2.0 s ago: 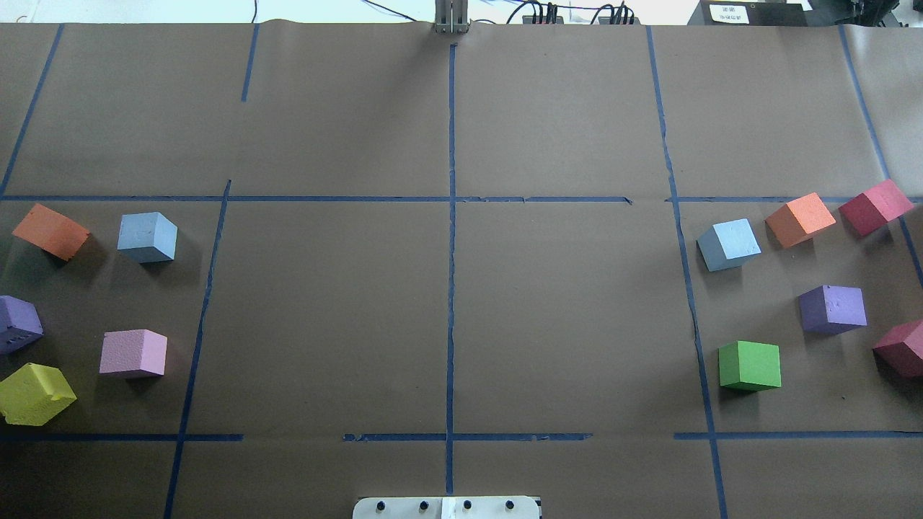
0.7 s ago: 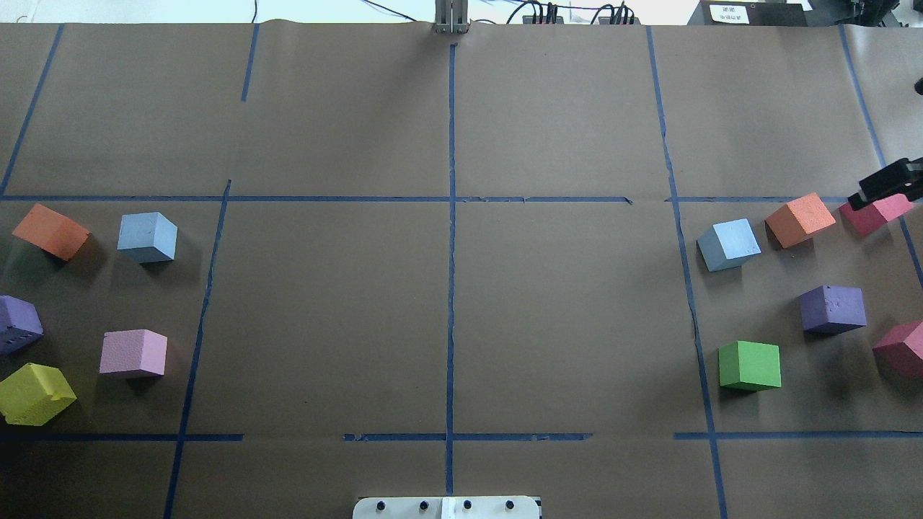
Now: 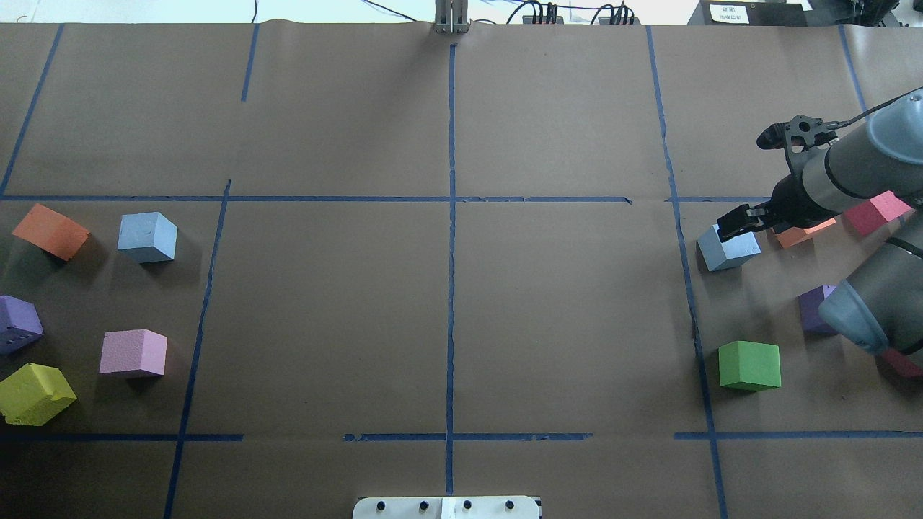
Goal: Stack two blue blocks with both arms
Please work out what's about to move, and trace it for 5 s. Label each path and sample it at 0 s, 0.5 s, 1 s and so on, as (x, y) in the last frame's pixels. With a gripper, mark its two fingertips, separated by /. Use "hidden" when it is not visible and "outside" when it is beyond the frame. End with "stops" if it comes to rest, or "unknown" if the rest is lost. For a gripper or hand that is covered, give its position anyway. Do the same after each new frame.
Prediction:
light blue block: (728, 245) (728, 245) (713, 241) (664, 228) (584, 220) (471, 224) (444, 238) stops
robot's right gripper: (722, 236)/(771, 228) (712, 247)/(761, 238) (705, 254)/(749, 245) (679, 237)/(708, 231) (559, 217)/(592, 217) (448, 223)/(480, 226) (430, 239)/(463, 242) (416, 235)/(468, 239) (427, 193)/(483, 198) (574, 149)/(632, 144) (800, 157)/(851, 140)

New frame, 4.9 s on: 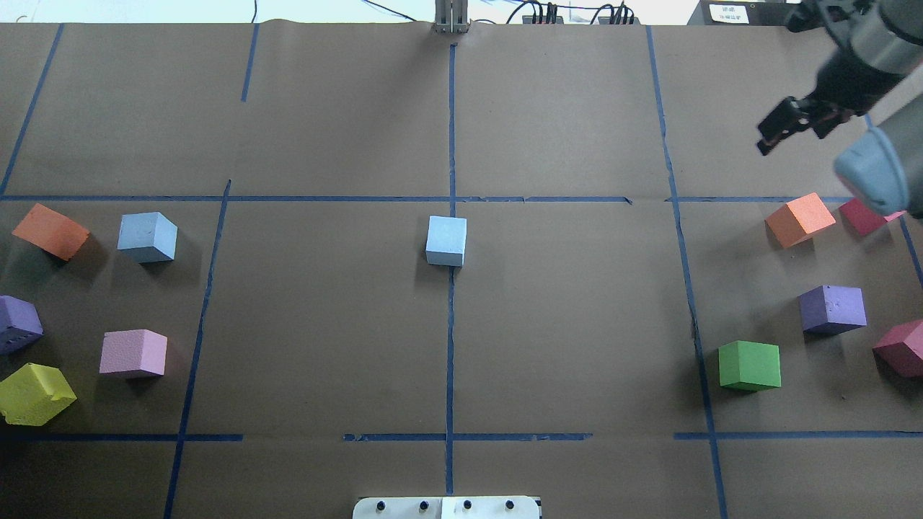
light blue block: (147, 236) (147, 236) (147, 236) (147, 236) (147, 236) (148, 236) (160, 234) (235, 209) (336, 201) (426, 213) (448, 226)
robot's left gripper: outside outside outside/(14, 203) (75, 220)/(131, 220) (106, 230)/(161, 228) (120, 244)/(173, 243) (141, 239)/(175, 240) (193, 208)/(223, 209) (323, 201)/(354, 204) (421, 216)/(452, 220) (435, 231)/(465, 237)
robot's right gripper: (762, 151)/(814, 135) outside outside stops

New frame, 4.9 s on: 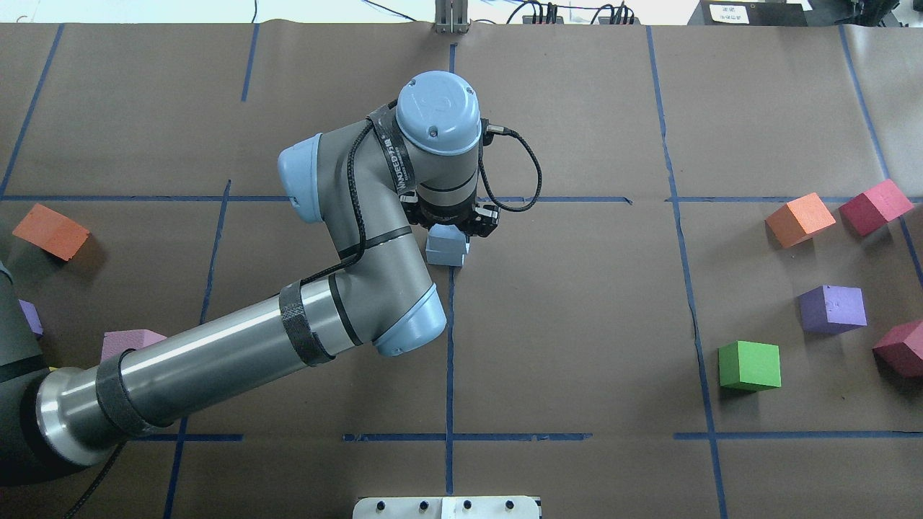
robot's left gripper: (435, 230)/(465, 236) (432, 232)/(462, 237) (430, 232)/(460, 238) (424, 226)/(466, 233) (385, 191)/(443, 199) (224, 180)/(279, 200) (0, 161)/(52, 189) outside outside outside outside

